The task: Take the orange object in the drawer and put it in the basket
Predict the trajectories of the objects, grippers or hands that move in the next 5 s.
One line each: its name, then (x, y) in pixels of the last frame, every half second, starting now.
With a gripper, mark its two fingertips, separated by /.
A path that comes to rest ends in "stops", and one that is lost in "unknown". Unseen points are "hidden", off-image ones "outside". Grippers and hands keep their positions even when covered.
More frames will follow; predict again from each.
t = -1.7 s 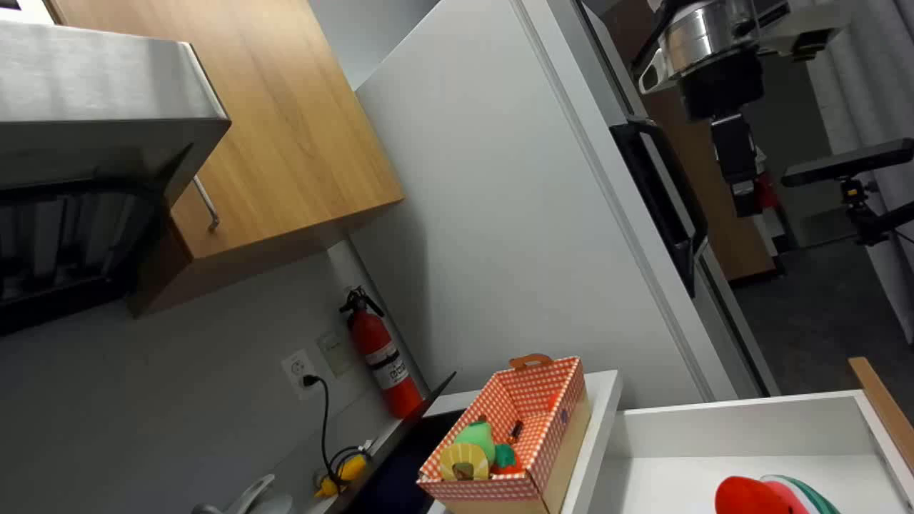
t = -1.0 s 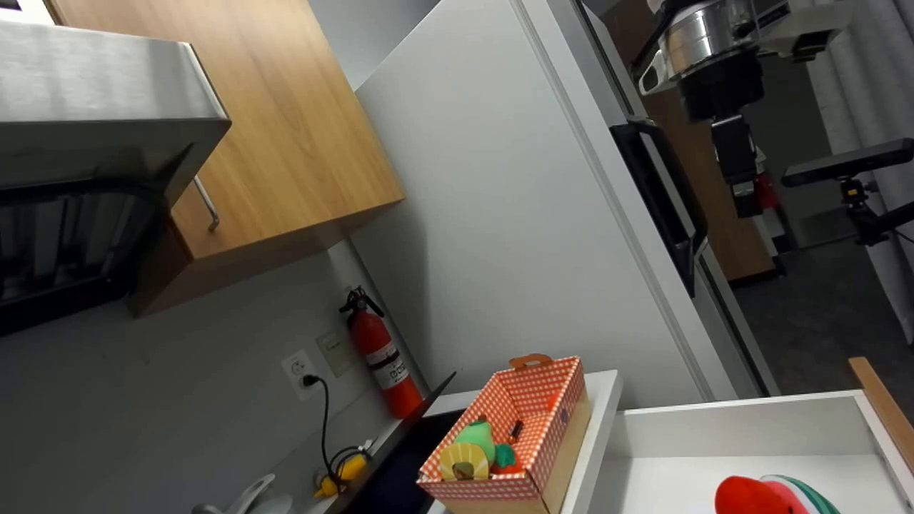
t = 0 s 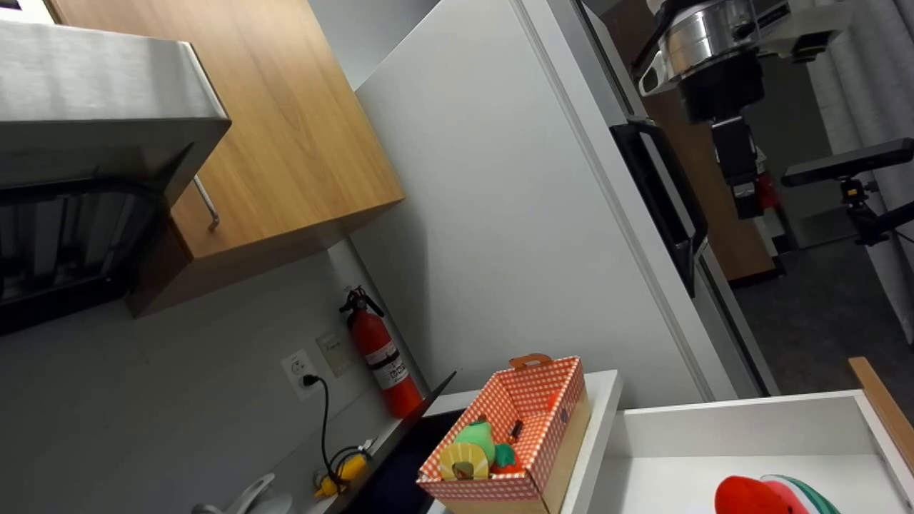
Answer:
gripper: (749, 204)/(751, 216) (765, 235)/(778, 251) (769, 288)/(802, 310) (733, 335)/(769, 368) (729, 354)/(767, 390) (740, 355)/(780, 392) (742, 382)/(784, 424) (724, 409)/(759, 456) (730, 438)/(763, 490) (720, 459)/(749, 513) (725, 464)/outside

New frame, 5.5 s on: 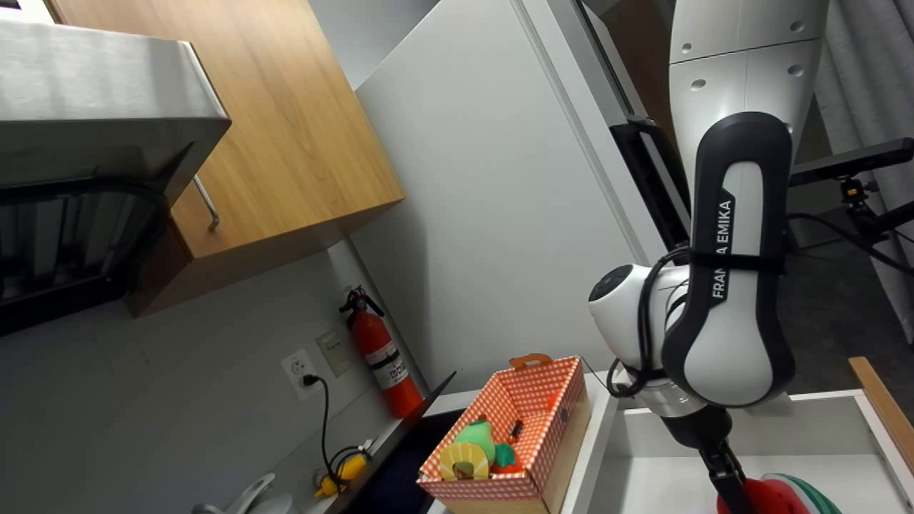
red-orange plush fruit: (754, 510) (748, 505) (738, 495) (708, 458) (658, 432) (612, 421) (572, 412) (532, 404) (511, 413) (499, 432) (508, 434)
gripper: (734, 470)/outside (738, 486)/outside (734, 487)/(740, 502) (708, 447)/(713, 460) (651, 418)/(655, 431) (600, 401)/(604, 414) (536, 368)/(538, 381) (522, 385)/(525, 398) (505, 399)/(507, 413) (499, 425)/(500, 441) (503, 410)/(506, 455)

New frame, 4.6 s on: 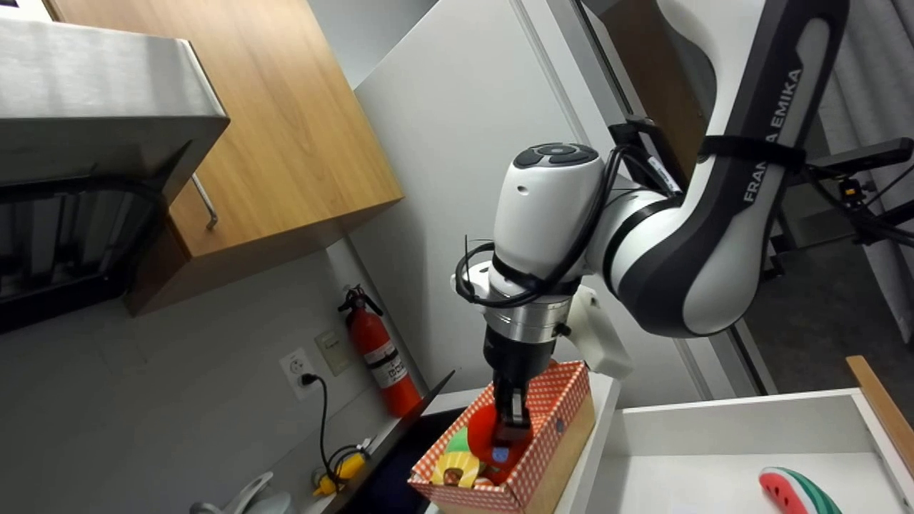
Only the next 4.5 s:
red-orange plush fruit: (497, 435) (510, 433) (524, 431) stops
gripper: (500, 423)/(502, 443) (502, 406)/(507, 456) (496, 394)/(501, 449) (503, 398)/(511, 458) (510, 347)/(519, 402) (593, 349)/(608, 406) (684, 367)/(699, 421) (723, 365)/(729, 413) stops

